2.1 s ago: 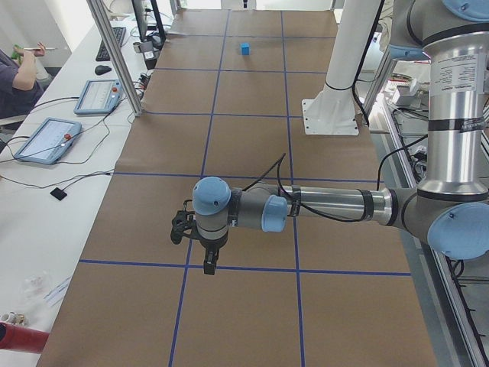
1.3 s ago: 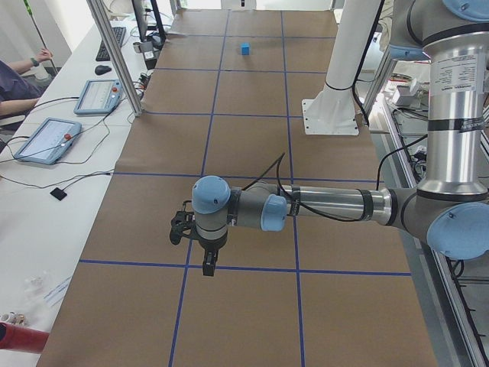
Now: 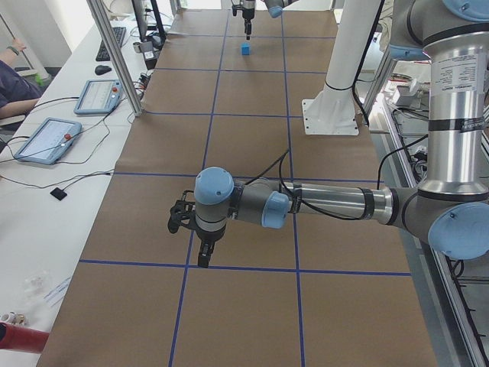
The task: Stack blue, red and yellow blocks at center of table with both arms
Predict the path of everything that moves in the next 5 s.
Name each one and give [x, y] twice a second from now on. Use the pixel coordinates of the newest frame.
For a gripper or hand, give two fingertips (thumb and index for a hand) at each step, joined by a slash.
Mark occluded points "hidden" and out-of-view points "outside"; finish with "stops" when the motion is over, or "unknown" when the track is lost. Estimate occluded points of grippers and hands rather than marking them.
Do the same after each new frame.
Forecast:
blue block: [244, 49] [244, 49] [244, 49] [244, 49] [244, 49] [236, 53] [224, 59] [224, 79] [226, 103] [226, 106] [227, 109]
person's hand with wristwatch: [18, 41]/[24, 46] [13, 29]/[18, 32] [34, 68]/[39, 71] [37, 75]/[42, 79] [38, 76]/[43, 79] [42, 75]/[47, 79] [47, 74]/[52, 78] [46, 76]/[51, 80] [45, 79]/[50, 83] outside outside
robot's left gripper: [205, 262]/[213, 236] [205, 261]/[212, 235] [204, 261]/[212, 234] [204, 261]/[212, 234] [204, 260]/[212, 234] [203, 260]/[211, 233] [202, 257]/[210, 231] [196, 252]/[205, 226] stops
robot's right gripper: [247, 39]/[246, 33] [249, 46]/[247, 39] [248, 47]/[246, 41] [247, 52]/[245, 45] [247, 53]/[245, 49] [243, 50]/[242, 46] [227, 60]/[226, 56] [225, 92]/[225, 86] [227, 108]/[228, 102] [227, 115]/[228, 109] [226, 116]/[228, 106]

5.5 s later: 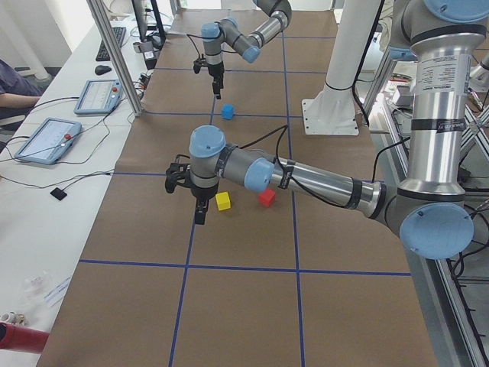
red block: [267, 196] [267, 196] [267, 196] [267, 196] [267, 196] [267, 196] [267, 196] [269, 188] [271, 179] [253, 135] [237, 95]
person's hand with wristwatch: outside outside outside outside [33, 63]/[38, 65] [29, 57]/[34, 60] [26, 51]/[30, 55] [25, 50]/[30, 54] [25, 50]/[30, 54] [34, 61]/[39, 65] [41, 72]/[46, 75]
robot's left gripper: [201, 221]/[206, 197] [235, 201]/[234, 180] [251, 192]/[256, 173] [253, 189]/[263, 173] [255, 194]/[265, 178] [257, 200]/[267, 184] [261, 203]/[272, 188] [265, 203]/[271, 194] [269, 186]/[275, 177] [250, 134]/[254, 126] [237, 101]/[239, 94]
robot's right gripper: [219, 99]/[221, 89] [215, 71]/[216, 62] [215, 60]/[214, 51] [217, 58]/[216, 50] [218, 59]/[217, 50] [218, 59]/[217, 50] [218, 59]/[217, 50] [217, 58]/[216, 49] [216, 56]/[216, 47] [212, 42]/[211, 35] [214, 23]/[212, 16]

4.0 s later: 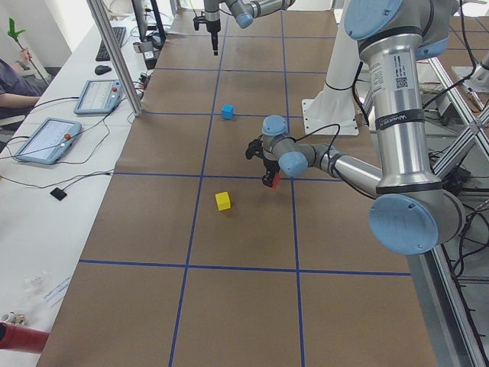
red block: [271, 179] [253, 134] [236, 95] [234, 95] [231, 96] [228, 97] [226, 99] [225, 101] stops
person's hand with wristwatch: [25, 50]/[30, 54] [34, 62]/[39, 65] [41, 72]/[46, 75] [41, 75]/[45, 78] [40, 78]/[44, 82] [40, 79]/[45, 83] [42, 78]/[47, 81] [42, 76]/[48, 79] [41, 75]/[47, 78] stops
robot's left gripper: [269, 185]/[275, 176] [250, 133]/[254, 125] [236, 100]/[239, 93] [229, 100]/[232, 93] [228, 101]/[231, 94] [229, 103]/[233, 96] [226, 106]/[230, 99] stops
robot's right gripper: [216, 56]/[216, 47] [212, 42]/[211, 34] [214, 23]/[212, 16] [223, 14]/[222, 8] [228, 11]/[228, 5] [237, 11]/[237, 6] [241, 11]/[241, 6] stops

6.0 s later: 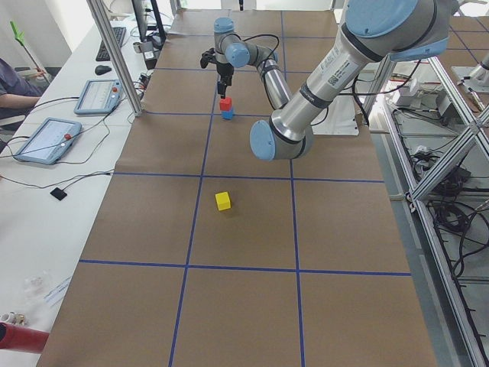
yellow block: [223, 201] [223, 201] [223, 201] [223, 201] [223, 201] [223, 201] [223, 200] [226, 169] [229, 132] [230, 107] [229, 96]
person's hand with wristwatch: [39, 70]/[44, 73] [36, 63]/[41, 66] [35, 59]/[41, 62] [36, 56]/[41, 59] [37, 54]/[42, 56] [39, 51]/[44, 53] [41, 48]/[46, 49] [37, 52]/[41, 55] [31, 58]/[35, 62] [29, 62]/[33, 67] [32, 64]/[35, 70]
robot's left gripper: [223, 99]/[229, 87] [226, 147]/[231, 132] [223, 180]/[219, 164] [217, 198]/[213, 182] [220, 202]/[216, 186] [224, 207]/[221, 191] [223, 209]/[221, 195] [226, 197]/[225, 187] [225, 153]/[226, 144] [232, 103]/[233, 96] [230, 90]/[232, 83]

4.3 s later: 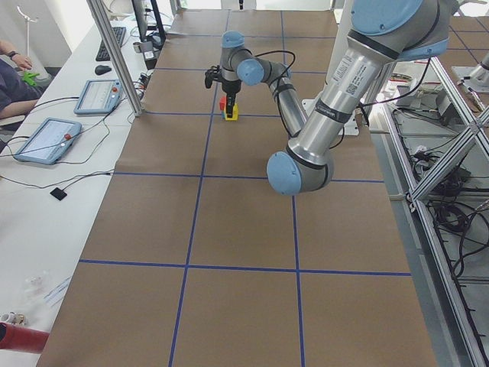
yellow block: [231, 112] [229, 101] [228, 89] [227, 90] [226, 92] [225, 94] [225, 95] [225, 95] [225, 95] [225, 95] hidden
person's hand with wristwatch: [28, 61]/[32, 67] [31, 63]/[34, 69] [33, 65]/[36, 71] [37, 69]/[40, 75] [42, 75]/[45, 79] [46, 78]/[51, 82] stops
robot's left gripper: [229, 121]/[230, 113] [232, 91]/[233, 85] [227, 92]/[229, 85] [222, 97]/[225, 91] [222, 99]/[225, 93] [223, 99]/[226, 93] [223, 100]/[226, 94] [224, 101]/[228, 92] [222, 96]/[227, 85] [223, 111]/[229, 99] [203, 182]/[213, 167]

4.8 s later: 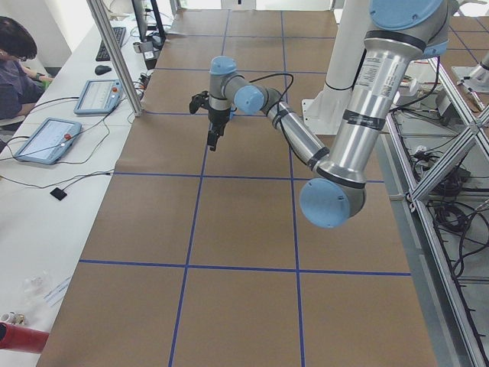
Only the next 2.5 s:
robot's left gripper: [213, 150]/[221, 136] [187, 240]/[200, 219] [190, 270]/[203, 245] [199, 270]/[211, 244] stops

